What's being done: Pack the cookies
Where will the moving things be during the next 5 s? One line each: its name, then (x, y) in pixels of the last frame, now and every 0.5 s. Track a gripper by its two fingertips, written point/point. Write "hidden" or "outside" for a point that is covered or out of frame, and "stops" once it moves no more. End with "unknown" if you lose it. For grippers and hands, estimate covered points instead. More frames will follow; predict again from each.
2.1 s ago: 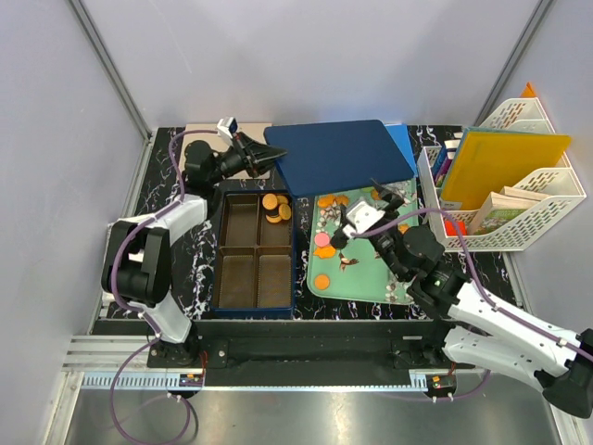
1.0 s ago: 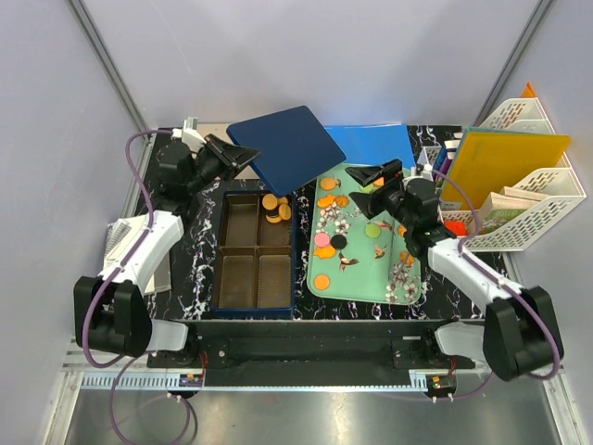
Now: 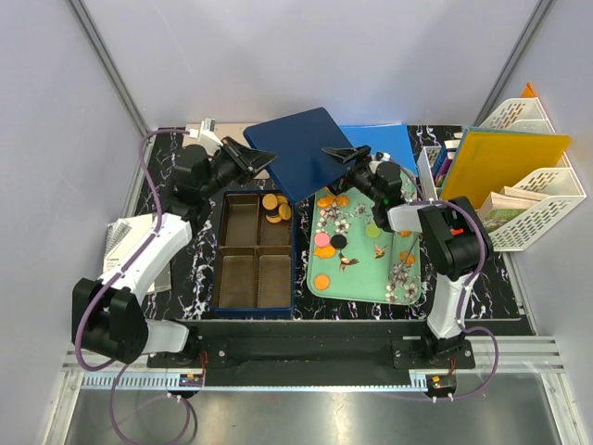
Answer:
dark blue tin lid: (300, 154) (302, 150) (299, 157) (287, 176) (275, 204) (268, 229) (269, 238) (272, 244) (275, 246) stops
robot's left gripper: (273, 155)/(273, 153) (270, 163)/(272, 160) (234, 189)/(241, 180) (208, 220)/(216, 209) (196, 230)/(203, 219) (201, 250)/(208, 239) (205, 253)/(211, 243) (207, 254)/(212, 244) (207, 256)/(213, 246) stops
robot's right gripper: (323, 151)/(318, 171) (320, 148)/(319, 149) (311, 151)/(311, 152) (307, 158)/(307, 159) (276, 200)/(276, 200) (277, 215)/(277, 216) (277, 231)/(278, 232) (278, 233)/(288, 239) (280, 232)/(295, 239) (283, 232)/(301, 236) (297, 236)/(317, 237)

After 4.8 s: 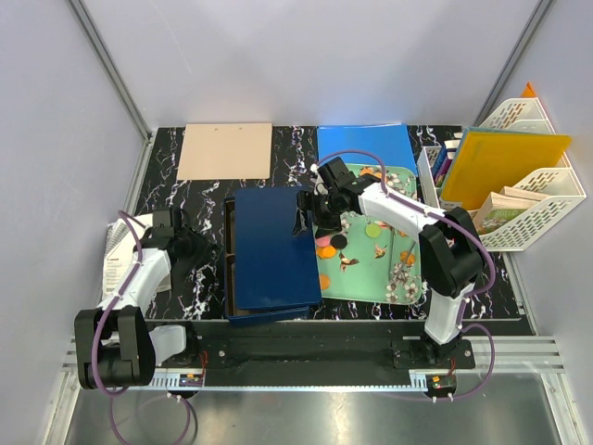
dark blue tin lid: (276, 248) (276, 248) (264, 250) stops
robot's left gripper: (211, 257)/(217, 247) (212, 258)/(218, 249) (214, 260)/(219, 252) (213, 261)/(219, 252) (197, 227)/(203, 219) (211, 227)/(211, 226) (226, 246)/(226, 246) (236, 210)/(241, 210) (247, 217)/(278, 217) (245, 241)/(269, 241) (244, 250)/(244, 250)
robot's right gripper: (294, 235)/(314, 236) (300, 237)/(313, 237) (292, 240)/(301, 240) (287, 232)/(305, 231) (296, 177)/(308, 177) (295, 164)/(298, 164) (291, 168)/(292, 168) (289, 166)/(294, 166) (300, 145)/(328, 147) (316, 170)/(337, 173) (316, 167)/(325, 168)

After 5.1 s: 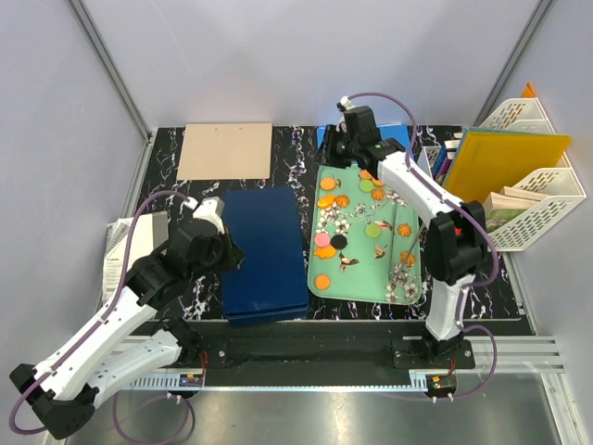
robot's left gripper: (243, 253)/(243, 253) (215, 256)/(215, 256) (207, 268)/(207, 268) (218, 266)/(218, 266) (234, 266)/(234, 266) (223, 244)/(223, 244) (209, 243)/(209, 243) (213, 261)/(213, 261) (222, 267)/(222, 267) (212, 270)/(212, 270) (219, 278)/(219, 278)
robot's right gripper: (313, 161)/(319, 162) (288, 169)/(292, 169) (282, 180)/(285, 180) (281, 190)/(284, 190) (281, 192)/(286, 192) (291, 165)/(305, 166) (333, 208)/(333, 208) (316, 233)/(316, 233) (304, 244)/(304, 244) stops

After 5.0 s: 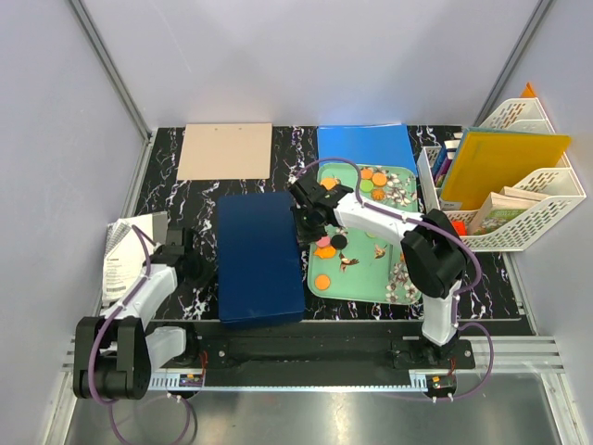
dark blue tin lid: (260, 257) (263, 255) (263, 253) (258, 254) (253, 254) (250, 254) stops
robot's left gripper: (219, 278)/(219, 278) (224, 272)/(224, 272) (225, 267)/(225, 267) (209, 273)/(217, 262) (187, 284)/(205, 258) (176, 287)/(190, 259) (178, 262)/(196, 236) (200, 254)/(218, 233) (207, 254)/(218, 241) (209, 248)/(214, 241) (194, 259)/(212, 235)
robot's right gripper: (300, 245)/(300, 245) (303, 249)/(303, 249) (301, 241)/(301, 241) (297, 240)/(297, 240) (292, 241)/(292, 241) (291, 241)/(291, 241) (295, 228)/(295, 228) (295, 228)/(295, 228) (295, 228)/(295, 228) (278, 225)/(278, 225) (272, 222)/(272, 222)

